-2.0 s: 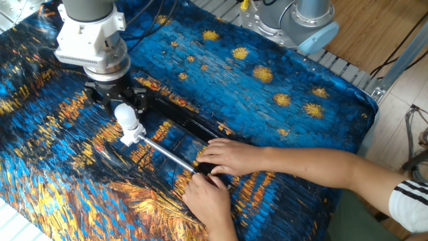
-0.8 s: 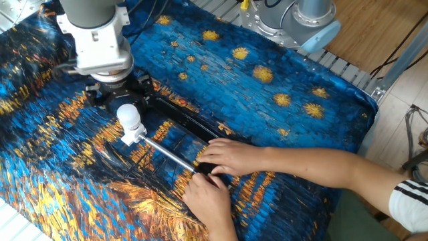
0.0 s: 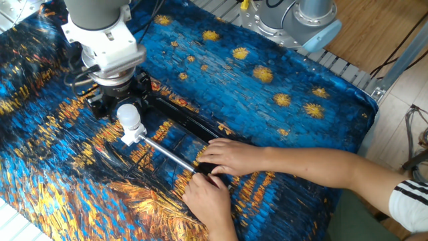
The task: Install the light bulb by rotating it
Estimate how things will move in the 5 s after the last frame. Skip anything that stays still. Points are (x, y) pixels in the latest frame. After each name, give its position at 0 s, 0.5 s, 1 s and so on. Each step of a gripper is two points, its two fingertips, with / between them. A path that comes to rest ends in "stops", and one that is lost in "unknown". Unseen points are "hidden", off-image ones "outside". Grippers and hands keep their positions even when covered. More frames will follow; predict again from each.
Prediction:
gripper: (140, 105)/(113, 120) (141, 107)/(117, 122) (139, 109)/(120, 122) (136, 113)/(122, 121) (133, 115)/(122, 120) (131, 117)/(121, 118) (128, 119)/(120, 119) (135, 116)/(111, 112) (145, 112)/(113, 108) (147, 104)/(116, 105) (147, 102)/(117, 110)

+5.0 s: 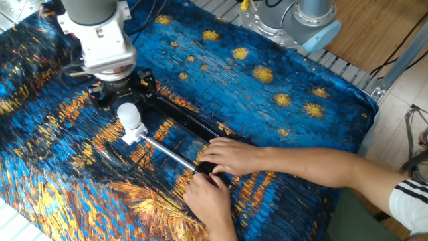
gripper: (146, 102)/(116, 111) (141, 105)/(115, 118) (136, 110)/(118, 119) (133, 115)/(122, 119) (133, 116)/(124, 118) (134, 118)/(125, 118) (135, 119)/(125, 117) (145, 114)/(119, 109) (148, 107)/(123, 104) (142, 100)/(121, 97) (140, 97)/(130, 94)

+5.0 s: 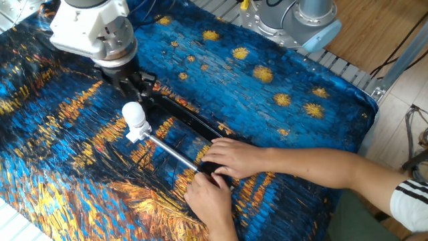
gripper: (139, 96)/(132, 95) (128, 99)/(128, 99) (108, 110)/(108, 109) (107, 108)/(106, 107) (112, 107)/(112, 107) (116, 107)/(115, 107) (117, 108)/(117, 107) (124, 102)/(123, 102) (132, 101)/(132, 101) (130, 110)/(130, 109) (150, 93)/(149, 93)

